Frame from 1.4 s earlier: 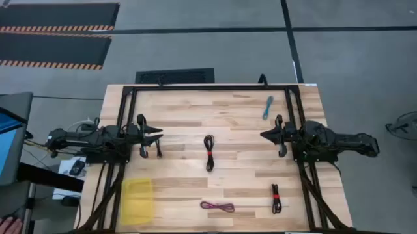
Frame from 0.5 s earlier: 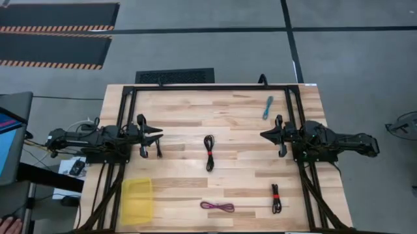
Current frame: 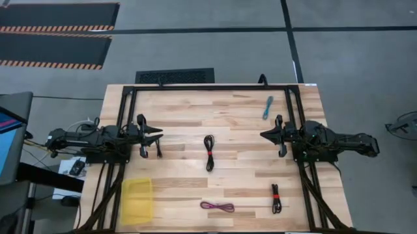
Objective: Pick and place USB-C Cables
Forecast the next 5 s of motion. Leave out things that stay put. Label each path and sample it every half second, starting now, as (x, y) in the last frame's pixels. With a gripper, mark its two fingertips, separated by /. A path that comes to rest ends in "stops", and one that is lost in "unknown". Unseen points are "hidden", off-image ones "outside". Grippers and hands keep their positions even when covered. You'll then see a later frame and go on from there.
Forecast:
robot's left gripper: (163, 131)/(164, 134) (163, 131)/(164, 134) (163, 131)/(164, 134) (163, 131)/(164, 134) (161, 124)/(162, 128) (159, 121)/(160, 124) (155, 115)/(157, 118) (155, 112)/(157, 115) (156, 113)/(158, 116) (156, 113)/(158, 116) (154, 110)/(157, 114)
robot's right gripper: (260, 135)/(260, 133) (260, 135)/(260, 134) (260, 135)/(260, 134) (260, 135)/(260, 134) (260, 135)/(260, 134) (261, 130)/(261, 129) (263, 122)/(263, 121) (256, 120)/(257, 117) (259, 104)/(265, 103) (263, 107)/(269, 107) (264, 112)/(268, 112)

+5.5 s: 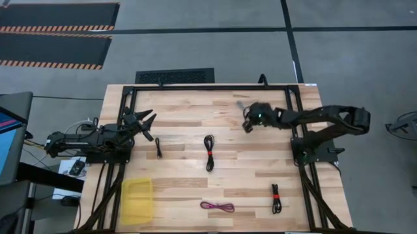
teal coiled cable: (245, 111) (208, 122) (178, 135) (173, 137) (173, 137) (173, 137) (172, 146) (169, 153) (150, 171) (143, 183) (144, 186)
robot's left gripper: (154, 110)/(157, 114) (164, 118)/(167, 125) (169, 124)/(170, 133) (170, 130)/(170, 138) (170, 131)/(170, 135) (169, 128)/(170, 132) (158, 112)/(162, 119) (153, 104)/(158, 110) (158, 112)/(162, 118) (161, 124)/(164, 131) (162, 126)/(164, 132)
robot's right gripper: (244, 117)/(245, 116) (210, 127)/(211, 126) (180, 139)/(180, 138) (176, 142)/(176, 140) (176, 142)/(176, 141) (175, 144)/(175, 143) (174, 150)/(174, 149) (171, 159)/(171, 158) (151, 177)/(152, 176) (144, 189)/(145, 188) (145, 194)/(146, 193)

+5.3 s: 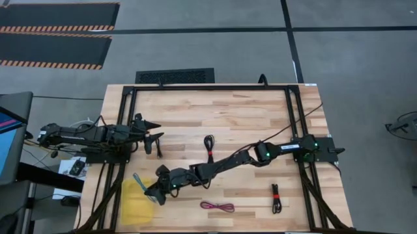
teal coiled cable: (145, 188) (146, 190) (147, 191) (148, 193) (145, 194) (138, 202) stops
small black coiled cable: (158, 148) (158, 148) (158, 148) (158, 148) (158, 148) (158, 148) (158, 148) (158, 148) (160, 149) (159, 154) (158, 162)
robot's right gripper: (143, 194)/(145, 190) (143, 199)/(144, 192) (144, 199)/(146, 194) (145, 199)/(148, 195) (145, 198)/(148, 193) (143, 197)/(145, 191) (151, 171)/(157, 163) (156, 157)/(163, 151) (159, 156)/(165, 149) (166, 151)/(167, 150) (174, 153)/(174, 153)

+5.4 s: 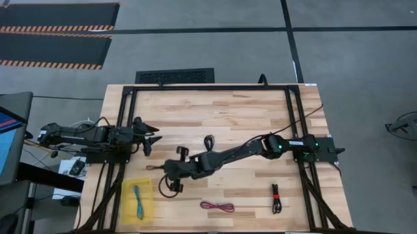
small black coiled cable: (157, 167) (151, 183) (154, 175) (155, 169) (155, 165) (165, 170) hidden (172, 175) stops
robot's left gripper: (160, 130)/(162, 136) (161, 135)/(163, 142) (161, 153)/(159, 160) (158, 163)/(155, 170) (161, 159)/(159, 165) (159, 164)/(159, 164) (158, 160)/(158, 161) (160, 148)/(160, 152) (163, 152)/(163, 157) stops
robot's right gripper: (168, 170)/(168, 170) (161, 186)/(161, 186) (167, 173)/(167, 173) (165, 170)/(165, 169) (165, 165)/(165, 165) (164, 167)/(164, 163) (164, 163)/(164, 162) (165, 183)/(168, 176) (173, 183)/(175, 180) (176, 178)/(176, 178) (174, 185)/(177, 179)

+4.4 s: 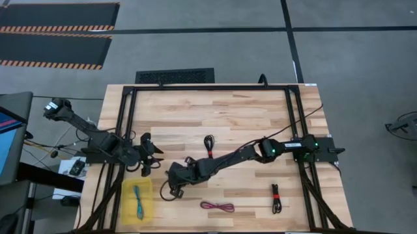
small black coiled cable: (174, 175) (173, 177) (171, 180) (177, 157) (197, 142) (186, 155) (167, 163) (174, 146) (176, 148) (178, 150) (176, 155)
robot's right gripper: (176, 180)/(176, 180) (174, 183)/(177, 177) (180, 185)/(182, 182) (178, 162)/(179, 161) (197, 147)/(199, 146) (192, 156)/(193, 155) (170, 171)/(171, 170) (176, 159)/(176, 157) (176, 159)/(177, 158) (182, 155)/(182, 154) (177, 162)/(177, 161)

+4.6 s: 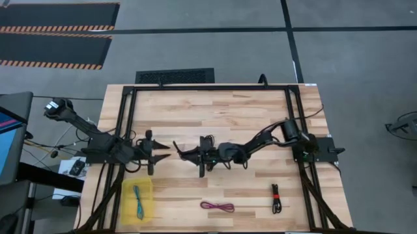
small black coiled cable: (179, 151) (175, 157) (172, 162) (168, 168) (148, 188) (142, 193) (144, 191) stops
black cable with red tie: (209, 153) (209, 153) (209, 153) (209, 153) (209, 153) (209, 153) (209, 153) (207, 153) (206, 152) (205, 152) (199, 153)
robot's left gripper: (171, 148)/(171, 154) (170, 154)/(169, 160) (169, 159)/(168, 161) (168, 167)/(168, 167) (151, 185)/(151, 185) (145, 189)/(145, 192) (145, 180)/(144, 187) (147, 168)/(147, 175) (140, 178)/(139, 186) (149, 168)/(149, 177) (143, 173)/(143, 181)
robot's right gripper: (181, 157)/(181, 155) (176, 164)/(176, 162) (171, 168)/(171, 166) (172, 164)/(174, 156) (182, 155)/(187, 146) (188, 155)/(194, 147) (198, 152)/(205, 147) (205, 154)/(213, 150) (208, 154)/(209, 153) (204, 154)/(206, 153) (204, 154)/(206, 153)

